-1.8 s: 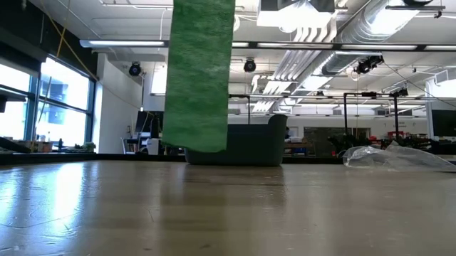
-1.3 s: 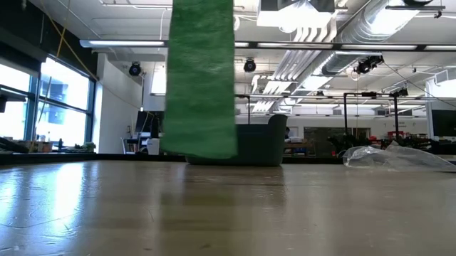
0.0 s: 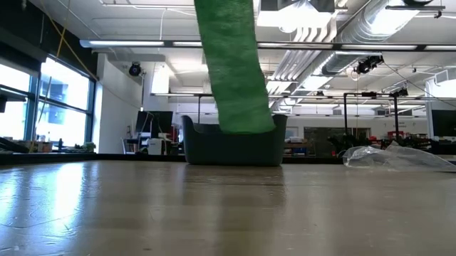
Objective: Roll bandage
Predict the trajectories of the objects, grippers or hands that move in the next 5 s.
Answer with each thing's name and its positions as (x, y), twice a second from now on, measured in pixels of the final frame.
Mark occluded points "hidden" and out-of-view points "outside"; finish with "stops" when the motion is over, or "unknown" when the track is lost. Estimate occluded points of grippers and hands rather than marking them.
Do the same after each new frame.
green bandage: (234, 65) (131, 55) (226, 64) (174, 61) (189, 61) (188, 59) (203, 56) (236, 50) (222, 47) (214, 38) (227, 40)

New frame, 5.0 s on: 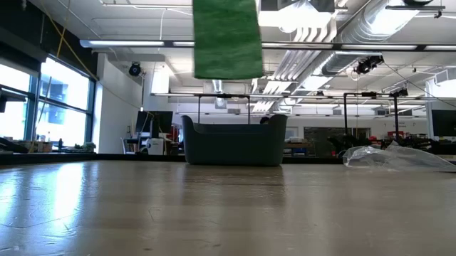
green bandage: (227, 40) (211, 48) (225, 44) (212, 31) (217, 24) (222, 17) (220, 18) (229, 23) (243, 9) (260, 7) hidden

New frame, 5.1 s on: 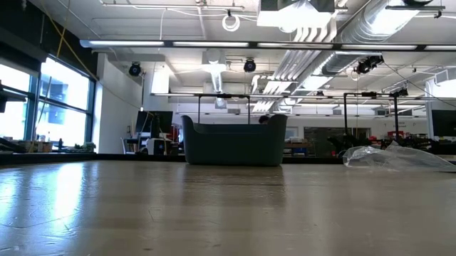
green bandage: hidden hidden hidden (273, 2) hidden hidden hidden (318, 15) (309, 15) (301, 15) hidden

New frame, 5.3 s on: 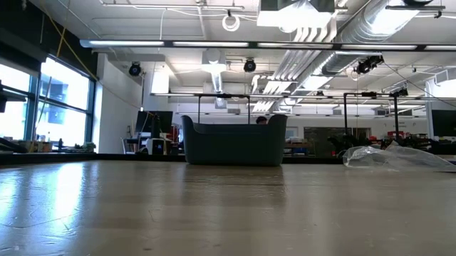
green bandage: hidden (271, 1) hidden hidden hidden hidden hidden (204, 36) hidden hidden hidden

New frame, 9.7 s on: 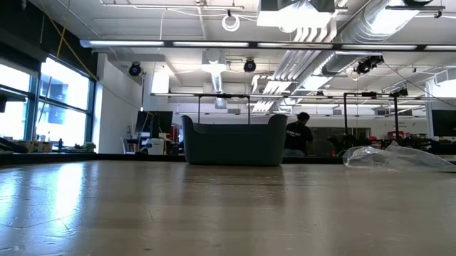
green bandage: hidden hidden hidden hidden hidden hidden hidden hidden hidden (212, 12) (207, 20)

